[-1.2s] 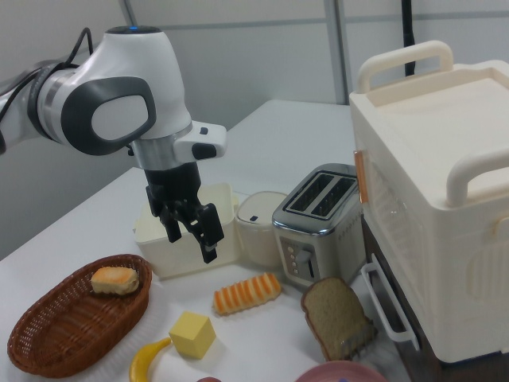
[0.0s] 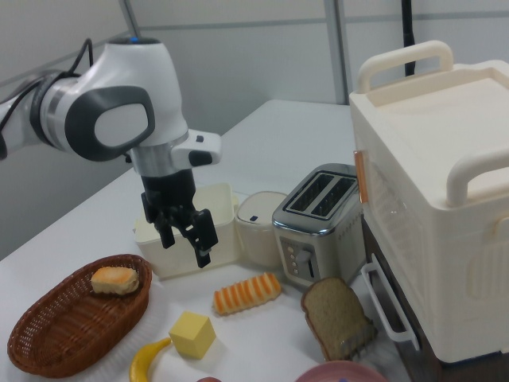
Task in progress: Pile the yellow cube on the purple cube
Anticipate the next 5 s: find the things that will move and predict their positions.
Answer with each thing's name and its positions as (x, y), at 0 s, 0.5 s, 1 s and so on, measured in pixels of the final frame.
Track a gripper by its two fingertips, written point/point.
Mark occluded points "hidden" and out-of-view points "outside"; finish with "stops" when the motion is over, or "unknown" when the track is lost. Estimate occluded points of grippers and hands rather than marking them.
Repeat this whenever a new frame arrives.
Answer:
yellow cube: (192, 335) (192, 335) (192, 335) (192, 335) (193, 335) (194, 336) (195, 337) (196, 337) (209, 326) (235, 318) (270, 338)
gripper: (205, 265)/(172, 247) (202, 282)/(170, 267) (194, 304)/(162, 290) (198, 320)/(168, 309) (203, 328)/(174, 319) (205, 333)/(175, 324) (207, 335)/(179, 327) (206, 336)/(188, 331) (211, 324)/(195, 317) (249, 315)/(233, 304) (284, 344)/(268, 328)

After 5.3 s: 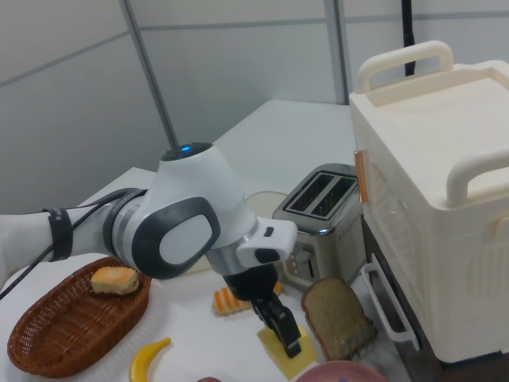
yellow cube: (287, 349) (319, 362) (329, 376) (333, 379) (335, 380) stops
gripper: (296, 353)/(280, 336) (328, 368)/(310, 348) outside/(323, 367) outside/(326, 377) outside/(329, 380) outside/(332, 380) outside/(327, 371) (312, 359)/(284, 328) (236, 278)/(207, 260) (222, 271)/(194, 254) (222, 268)/(195, 250)

